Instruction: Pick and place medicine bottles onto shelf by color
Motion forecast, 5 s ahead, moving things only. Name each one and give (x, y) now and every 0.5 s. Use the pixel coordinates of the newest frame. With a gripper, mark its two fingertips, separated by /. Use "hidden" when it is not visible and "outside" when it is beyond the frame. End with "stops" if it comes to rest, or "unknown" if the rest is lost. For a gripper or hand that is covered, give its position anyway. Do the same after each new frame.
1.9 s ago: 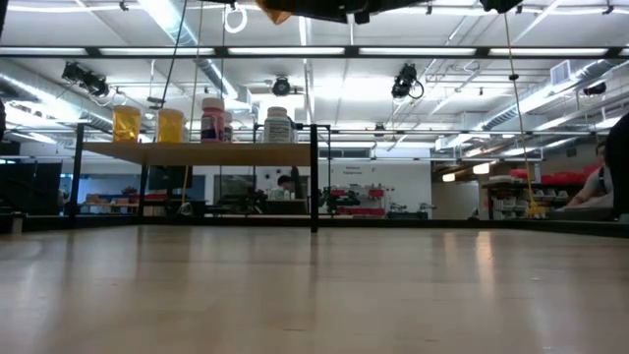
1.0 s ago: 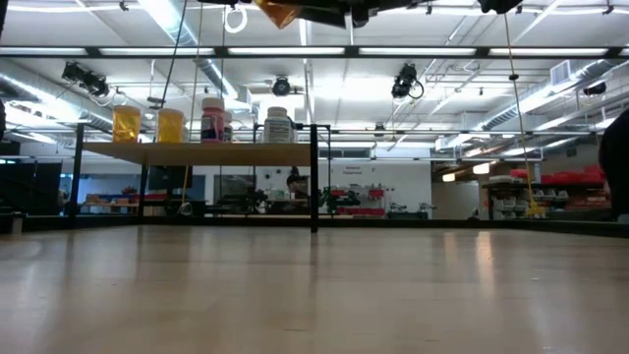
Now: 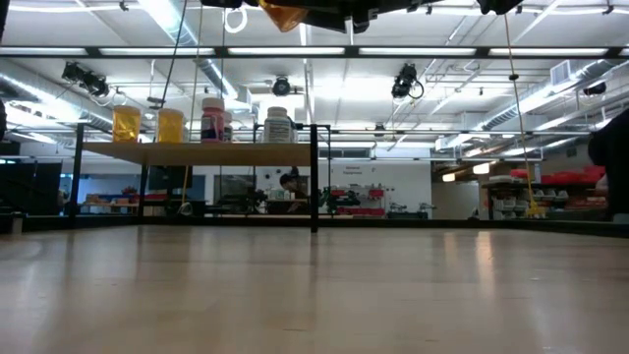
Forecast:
amber pill bottle with white cap: (281, 9) (262, 6) (249, 4) (247, 3) (244, 3) (251, 10) (254, 14) (227, 38) (181, 67) (160, 70) (158, 79)
robot's left gripper: (256, 8)/outside (256, 8)/outside (258, 13)/outside (253, 12)/outside (251, 13)/outside (250, 14)/outside (252, 17)/outside (224, 49)/(235, 35) (173, 70)/(190, 68) (152, 72)/(171, 74) (153, 87)/(172, 90)
robot's right gripper: outside/(282, 13) outside/(275, 6) (266, 0)/(278, 15) outside/(280, 11) outside outside outside (304, 102)/(312, 100) (310, 108)/(313, 108) (319, 118)/(318, 119) (329, 128)/(326, 129)

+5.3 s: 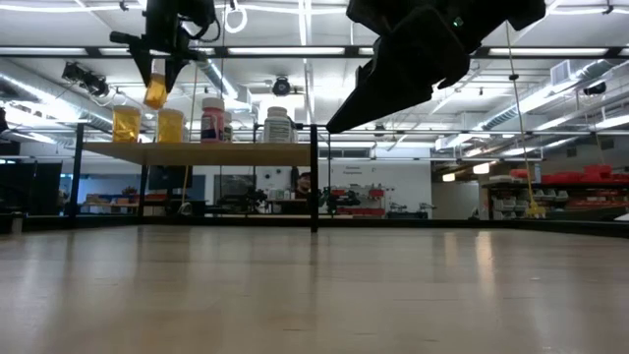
amber pill bottle with white cap: (157, 85) (154, 105) (158, 112) (158, 119) (158, 126) (156, 130) stops
small white bottle: (178, 131) (178, 131) (183, 131) (189, 131) (193, 131) stops
robot's left gripper: (148, 88)/(167, 93) (142, 110)/(160, 117) (151, 113)/(169, 118) (165, 115)/(184, 118) (148, 135)/(167, 141) (151, 132)/(171, 137) (146, 131)/(167, 137) (142, 130)/(165, 137) (147, 118)/(171, 122) (163, 85)/(185, 86) (190, 92)/(206, 96)

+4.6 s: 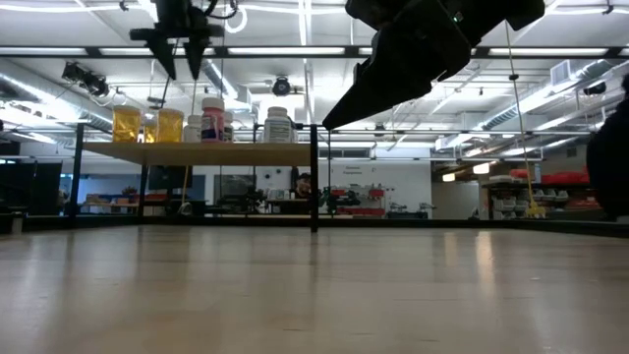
robot's left gripper: (174, 81)/(195, 81) (192, 97)/(208, 101) (192, 106)/(207, 111) (198, 110)/(212, 115) (201, 118)/(213, 124) (203, 118)/(215, 123) (199, 118)/(211, 123) (211, 117)/(223, 121) (198, 116)/(209, 121) (210, 106)/(219, 111) (219, 117)/(227, 122)

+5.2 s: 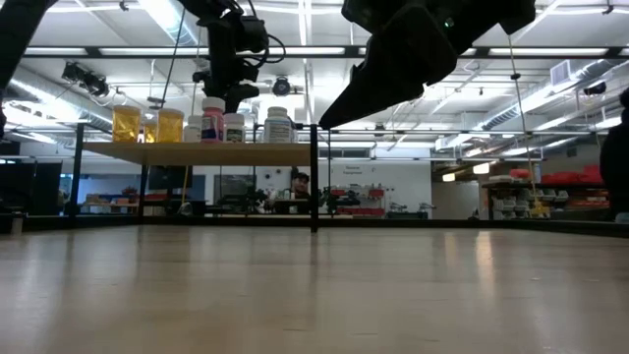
robot's left gripper: (221, 118)/(230, 123) (220, 120)/(228, 124) (216, 120)/(224, 124) (208, 87)/(218, 90) (225, 27)/(231, 25) (183, 48)/(183, 48) (150, 80)/(150, 80) (172, 105)/(172, 105) (194, 127)/(194, 127) (208, 131)/(208, 132) (218, 126)/(219, 126)
robot's right gripper: (324, 123)/(321, 127) (324, 123)/(321, 127) (324, 123)/(321, 127) (325, 125)/(322, 129) (323, 129)/(321, 131) (297, 114)/(301, 116) (278, 83)/(280, 86) (273, 64)/(274, 66) (275, 71)/(275, 72) stops

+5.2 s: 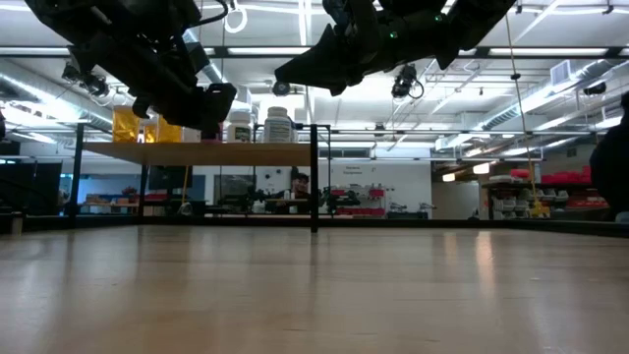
robot's left gripper: (219, 129)/(219, 129) (220, 133)/(222, 133) (215, 135)/(215, 136) (198, 134)/(198, 134) (206, 131)/(206, 131) (208, 135)/(208, 135) (214, 129)/(215, 129) (228, 85)/(228, 84) outside (193, 15)/(192, 15) (149, 14)/(149, 14)
robot's right gripper: (276, 74)/(276, 76) (276, 74)/(276, 76) (277, 77)/(277, 78) (277, 77)/(277, 78) (277, 77)/(277, 78) (280, 86)/(280, 88) (281, 87)/(281, 89) (303, 59)/(304, 60) (371, 23)/(370, 26) (439, 62)/(438, 63) (453, 80)/(451, 82)

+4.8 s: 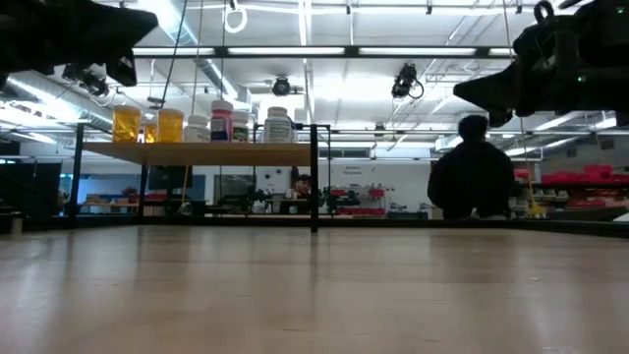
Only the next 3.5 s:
robot's left gripper: (158, 20)/(158, 20) (163, 49)/(163, 49) (175, 79)/(174, 78) stops
robot's right gripper: (451, 91)/(451, 92) (447, 82)/(447, 84) (448, 75)/(448, 77) (449, 70)/(448, 72) stops

